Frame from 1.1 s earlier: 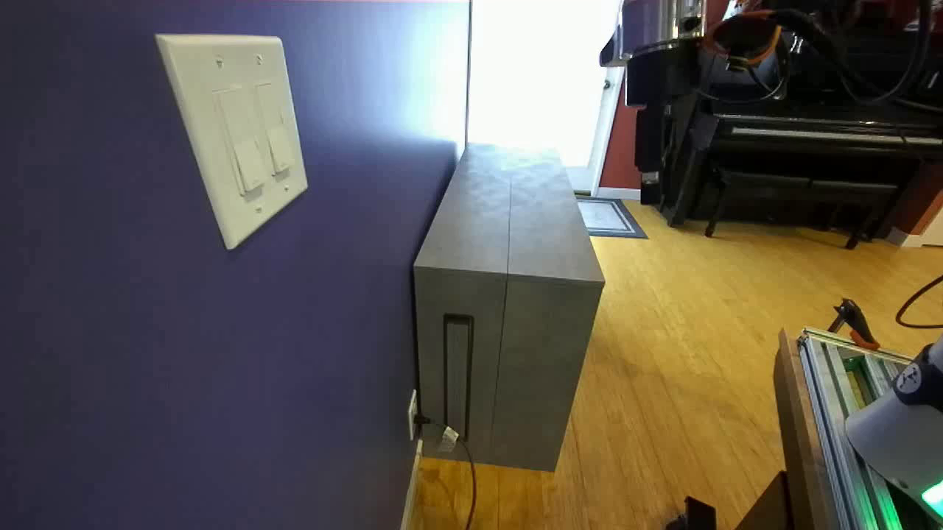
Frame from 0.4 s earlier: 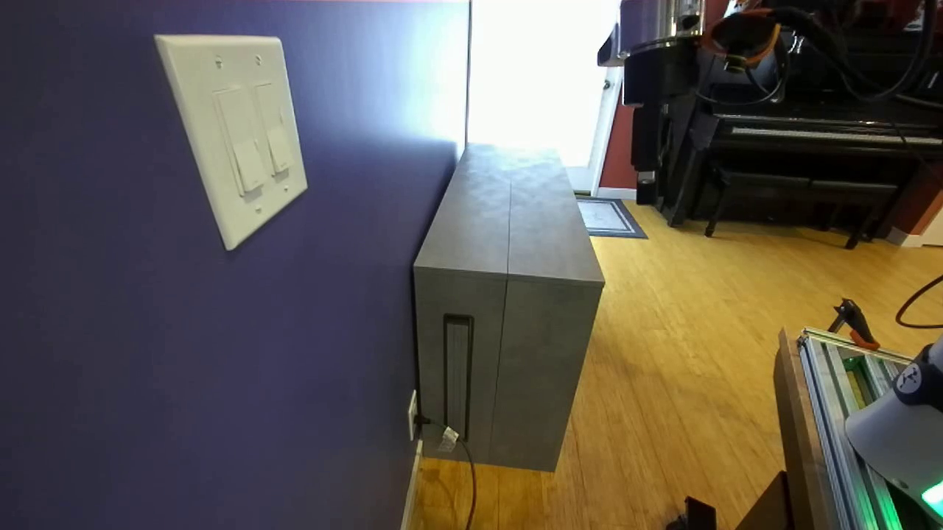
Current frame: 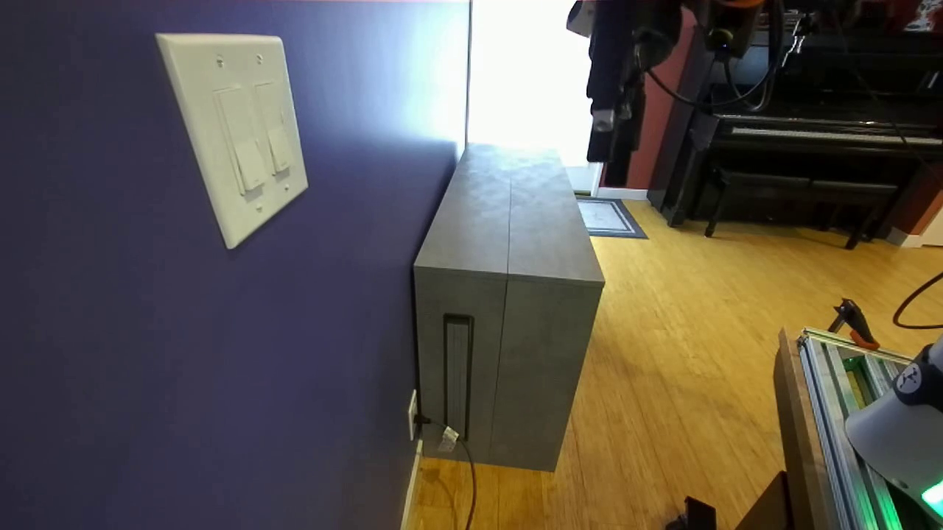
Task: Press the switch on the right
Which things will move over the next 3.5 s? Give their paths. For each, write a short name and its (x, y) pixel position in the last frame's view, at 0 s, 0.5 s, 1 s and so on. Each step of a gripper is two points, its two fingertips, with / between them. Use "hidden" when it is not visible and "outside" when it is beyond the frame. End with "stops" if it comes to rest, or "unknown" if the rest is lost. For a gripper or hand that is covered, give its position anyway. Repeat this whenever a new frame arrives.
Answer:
gripper: (614, 186)/(598, 164) (512, 156)/(483, 95) (396, 161)/(386, 142) (330, 168)/(329, 167) (288, 146)/(287, 145) (305, 182)/(304, 181) (502, 195)/(488, 178) (647, 121)/(643, 107)

